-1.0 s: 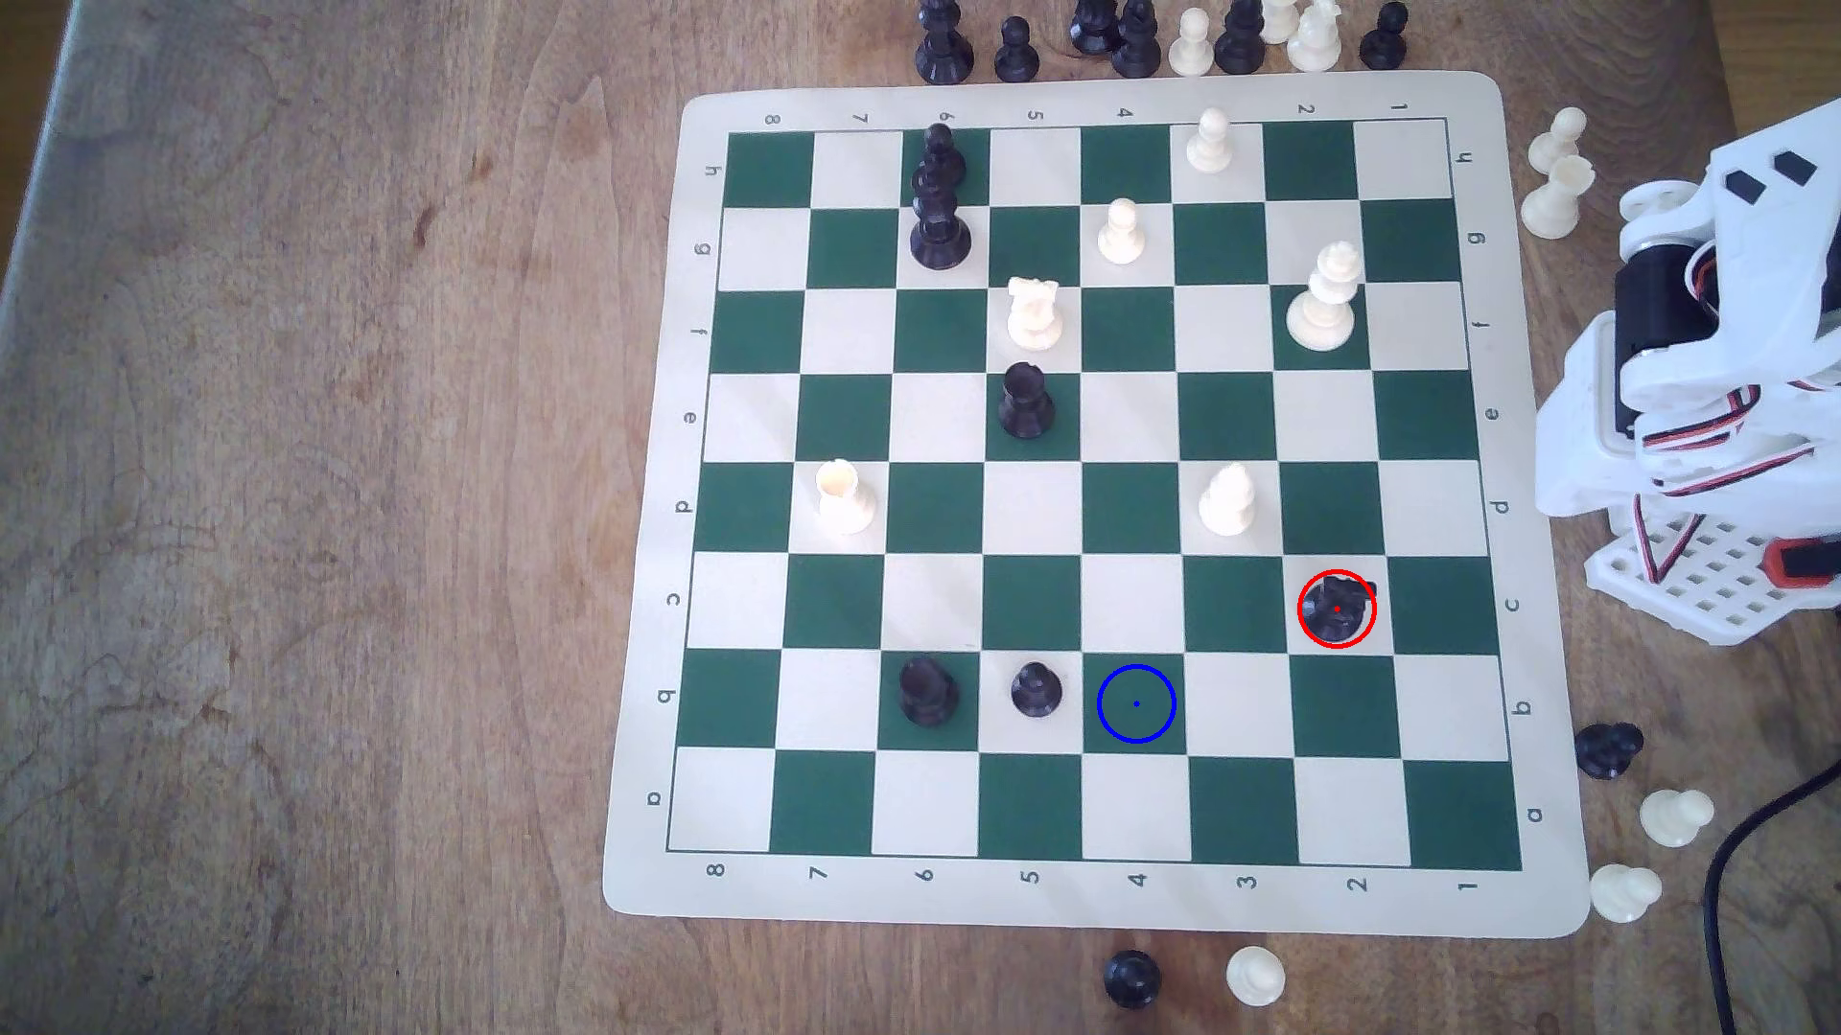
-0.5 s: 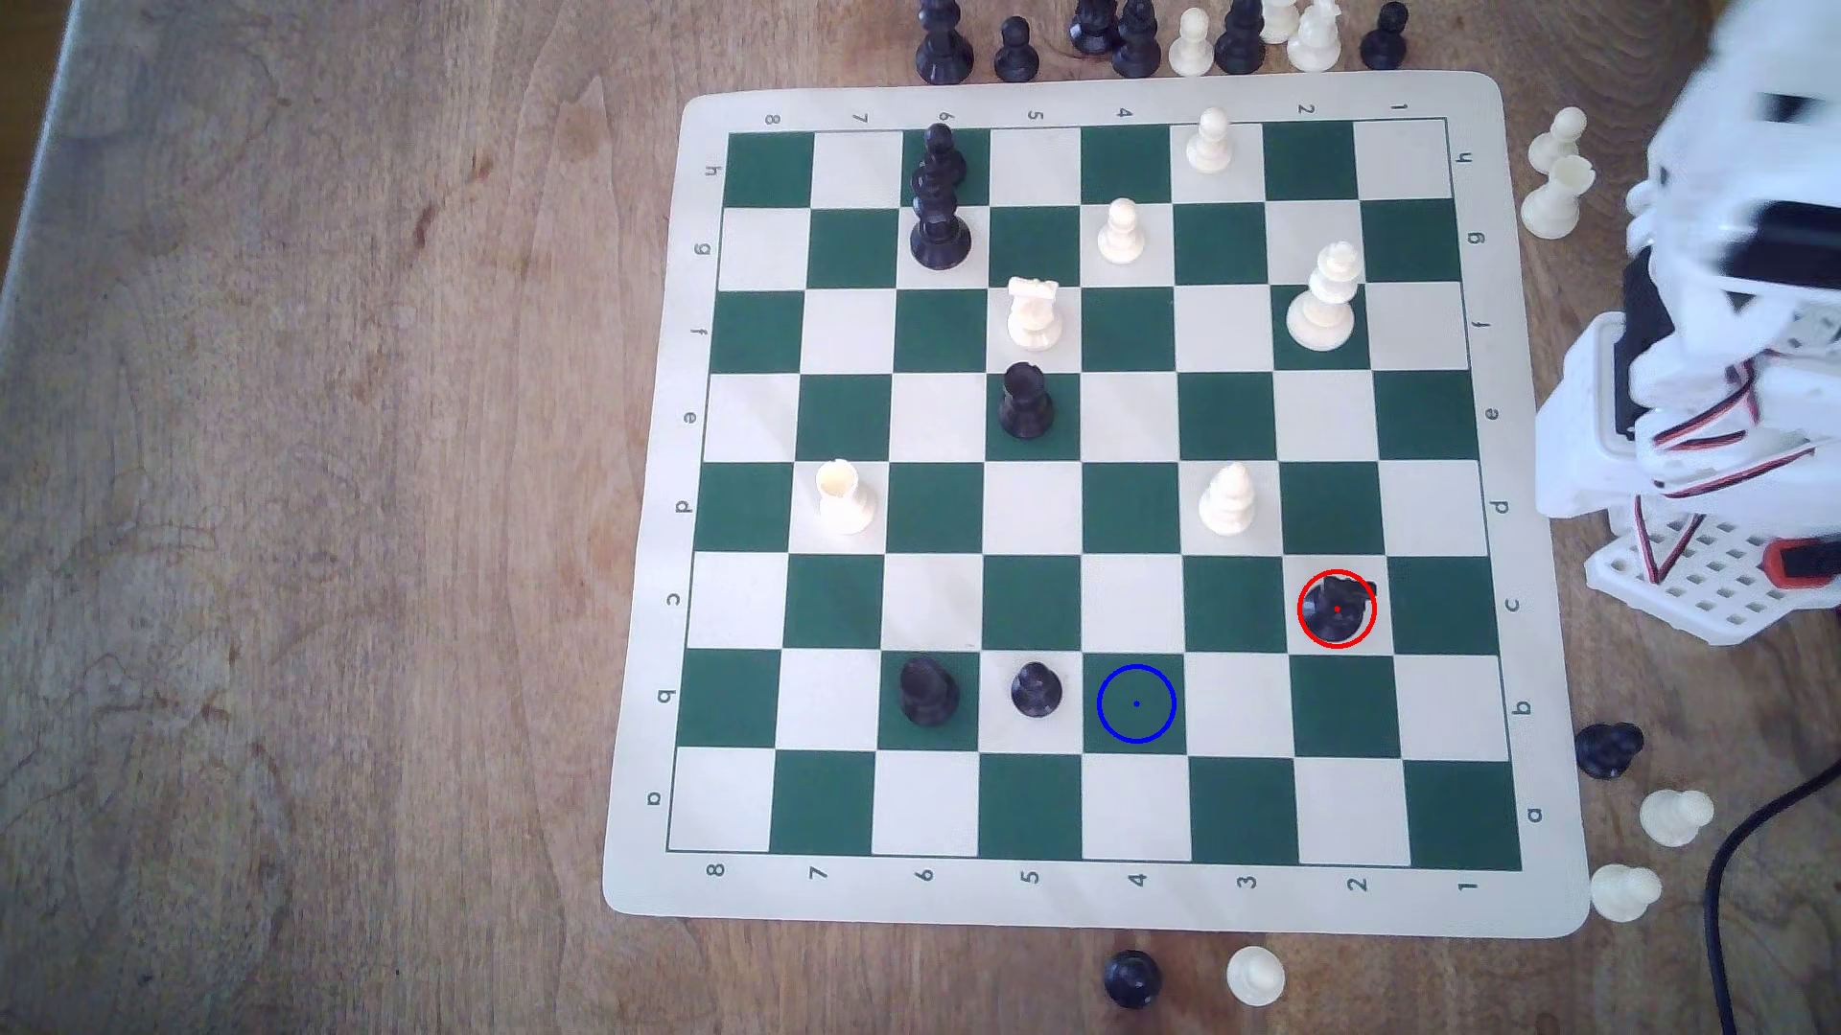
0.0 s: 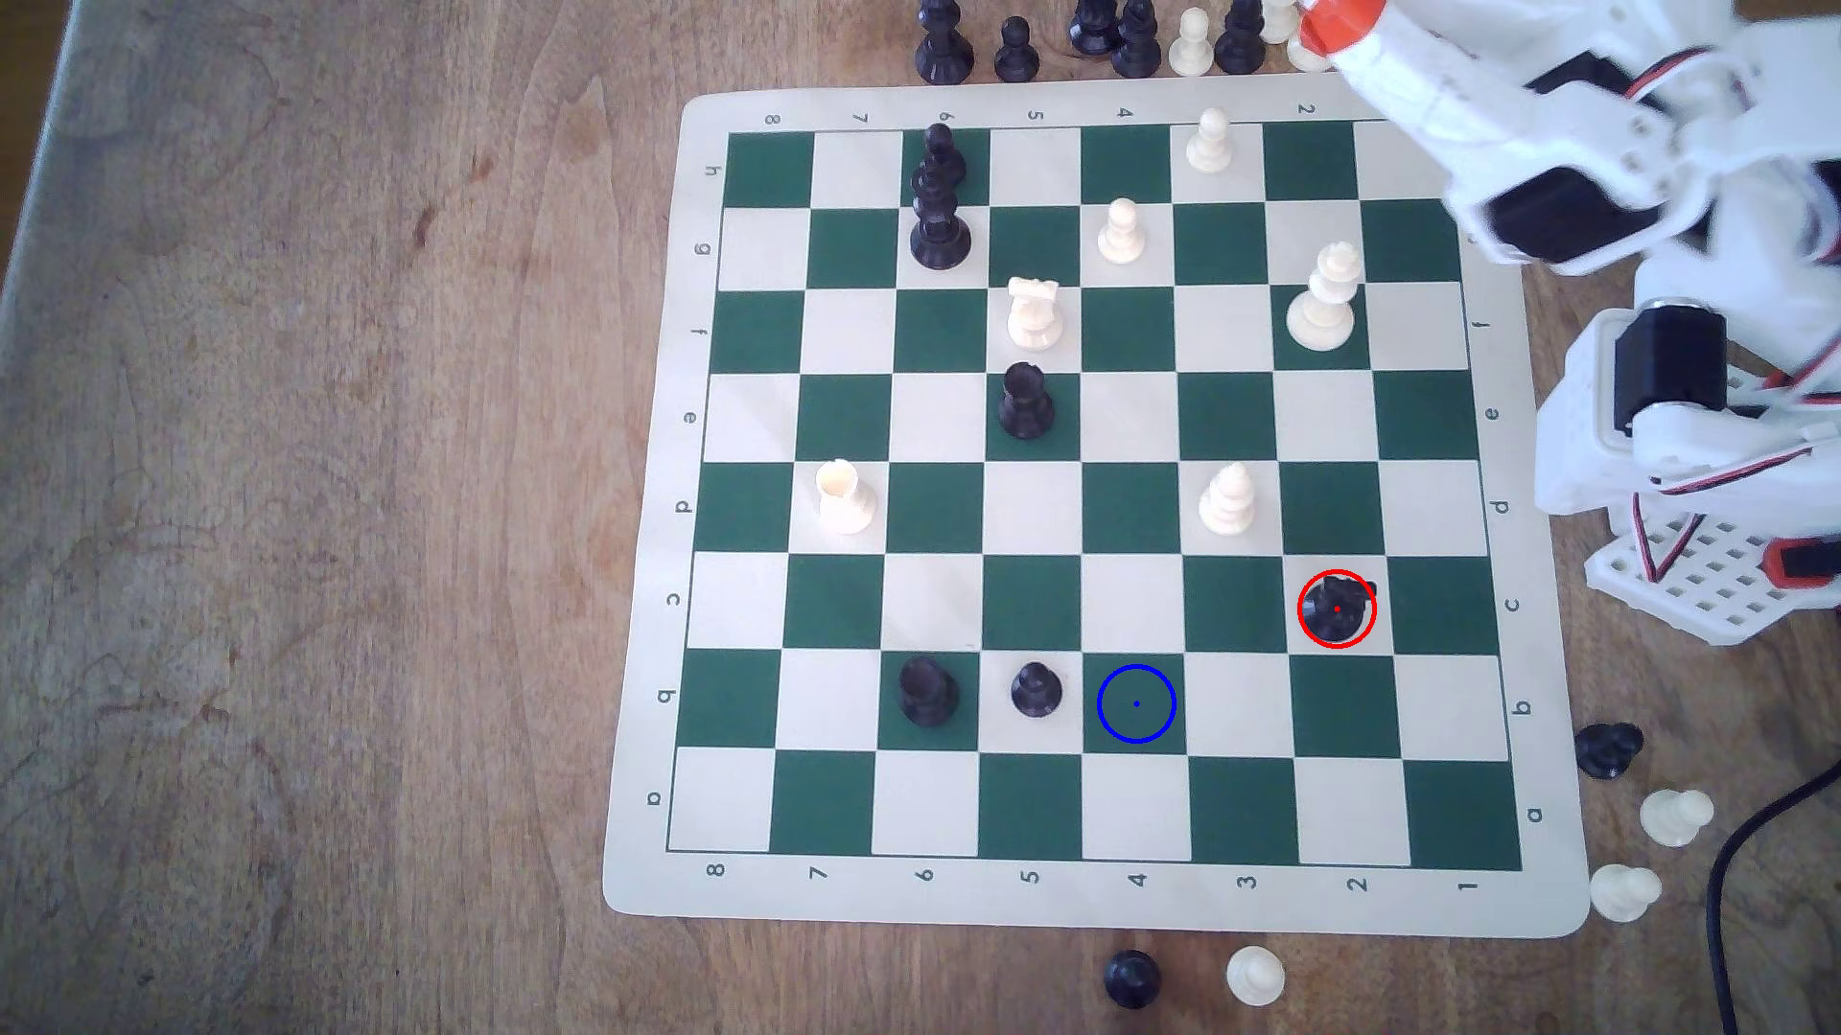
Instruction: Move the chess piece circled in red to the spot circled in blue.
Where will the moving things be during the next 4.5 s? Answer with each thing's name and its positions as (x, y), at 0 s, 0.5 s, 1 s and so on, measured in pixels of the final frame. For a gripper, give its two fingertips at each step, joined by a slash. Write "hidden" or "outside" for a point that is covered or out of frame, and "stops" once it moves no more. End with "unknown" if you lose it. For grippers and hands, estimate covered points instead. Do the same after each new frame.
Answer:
gripper: outside (1271, 284)/(1270, 296) (1346, 447)/(1343, 504) (1345, 539)/(1352, 600) (1335, 568)/(1343, 616) (1331, 597)/(1337, 622) (1381, 571)/(1383, 579) (1278, 616)/(1281, 626) (1149, 711)/(1151, 720) (1144, 710)/(1146, 719)

